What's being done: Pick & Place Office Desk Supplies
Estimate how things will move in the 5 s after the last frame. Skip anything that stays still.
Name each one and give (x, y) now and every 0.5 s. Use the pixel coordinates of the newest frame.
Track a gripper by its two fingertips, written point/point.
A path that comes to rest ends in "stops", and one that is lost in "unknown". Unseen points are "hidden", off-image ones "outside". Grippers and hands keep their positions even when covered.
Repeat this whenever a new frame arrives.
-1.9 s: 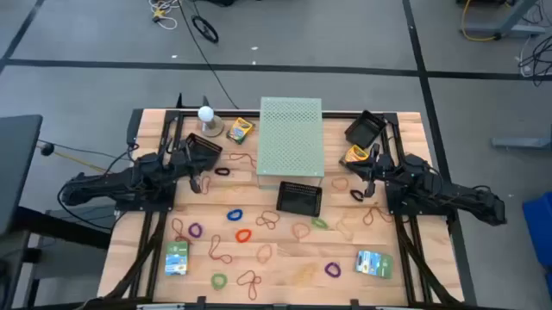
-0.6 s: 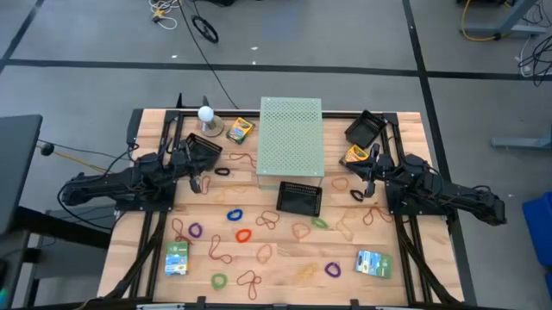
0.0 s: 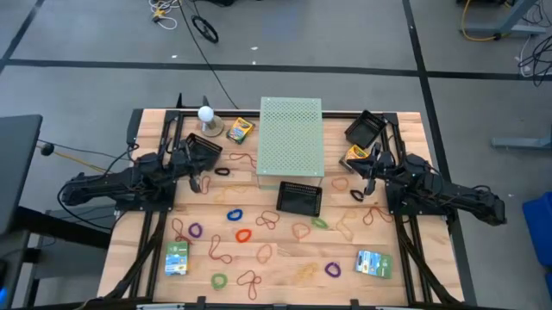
black plastic basket: (299, 199) (299, 199) (299, 199) (299, 199) (299, 199) (299, 199) (295, 201) (286, 206) (278, 202) (280, 163) (282, 130)
robot's right gripper: (346, 162)/(347, 160) (357, 154)/(357, 153) (339, 167)/(339, 166) (323, 195)/(324, 191) (307, 219)/(309, 210) (301, 218)/(304, 210) (301, 217)/(301, 216) (294, 231)/(294, 230) (289, 216)/(288, 214) (295, 155)/(295, 155) (297, 141)/(296, 139)

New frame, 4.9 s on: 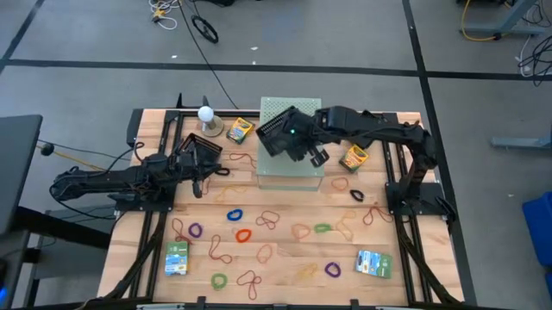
black plastic basket: (281, 131) (285, 127) (284, 129) (286, 126) (288, 122) (293, 117) (302, 112) (308, 109) stops
robot's right gripper: (297, 142)/(296, 140) (296, 138)/(295, 135) (269, 132)/(278, 128) (265, 139)/(271, 135) (270, 139)/(275, 135) (282, 134)/(282, 133) (309, 119)/(310, 119) (315, 128)/(315, 128) stops

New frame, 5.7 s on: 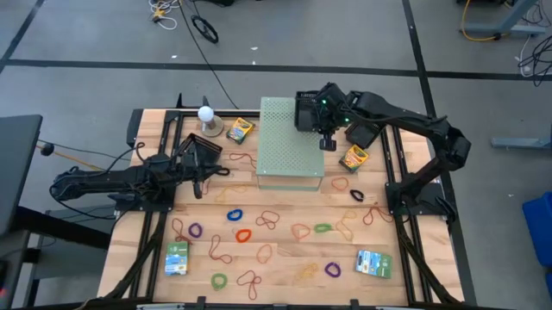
robot's left gripper: (222, 168)/(223, 168) (222, 168)/(223, 168) (222, 167)/(222, 167) (222, 167)/(222, 167) (222, 166)/(222, 166) (222, 166)/(222, 166) (228, 169)/(228, 169) (229, 174)/(230, 175) (223, 174)/(225, 176) (212, 162)/(221, 167) (210, 162)/(214, 165)
robot's right gripper: (314, 131)/(314, 130) (314, 132)/(314, 129) (312, 132)/(312, 127) (319, 139)/(319, 138) (323, 135)/(324, 134) (333, 134)/(333, 134) (331, 164)/(331, 164) (332, 182)/(332, 182) (323, 198)/(323, 198) (325, 205)/(325, 205) (325, 205)/(325, 205)

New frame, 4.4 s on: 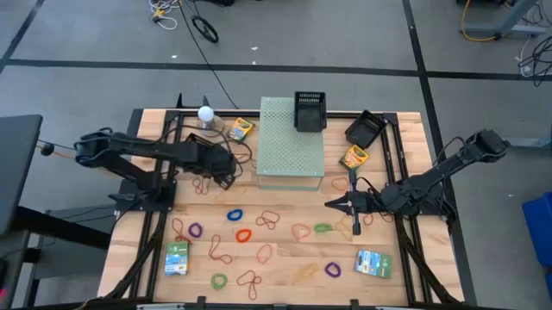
black plastic basket: (201, 152) (199, 151) (203, 152) (223, 133) (261, 112) (271, 112) (273, 112) stops
robot's left gripper: (214, 166)/(222, 172) (211, 160)/(216, 164) (212, 169)/(213, 169) (229, 150)/(229, 150) (258, 131)/(258, 131) (266, 128)/(266, 129) (269, 127)/(269, 128) (270, 126)/(271, 129) (270, 121)/(271, 127) (273, 121)/(274, 128) (263, 144)/(263, 145)

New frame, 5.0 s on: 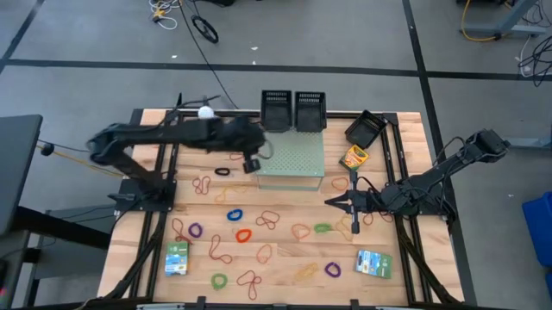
robot's left gripper: (263, 144)/(263, 145) (243, 162)/(243, 162) (234, 157)/(234, 157) stops
robot's right gripper: (325, 202)/(325, 202) (325, 195)/(325, 195) (328, 181)/(328, 180) (343, 141)/(343, 141) (346, 139)/(347, 139) (368, 154)/(368, 154) (367, 143)/(371, 144) (370, 139)/(376, 142) (373, 142)/(380, 146) (370, 141)/(377, 144) (373, 134)/(375, 134)

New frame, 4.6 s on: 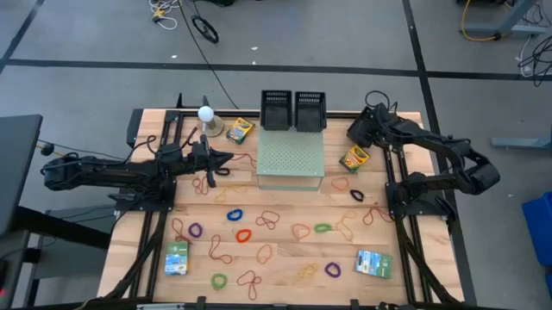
black plastic basket: (367, 127) (369, 117) (371, 106) (361, 102) (314, 189) (295, 235) (290, 231) (286, 228) (286, 227) (286, 227) (285, 216)
robot's right gripper: (368, 137)/(374, 140) (373, 134)/(374, 134) (378, 122)/(378, 122) (373, 106)/(374, 106) (319, 195)/(319, 194) (300, 221)/(300, 219) (294, 223)/(298, 214) (282, 242)/(289, 232) (283, 241)/(289, 234) (284, 245)/(290, 236) (285, 235)/(285, 234)

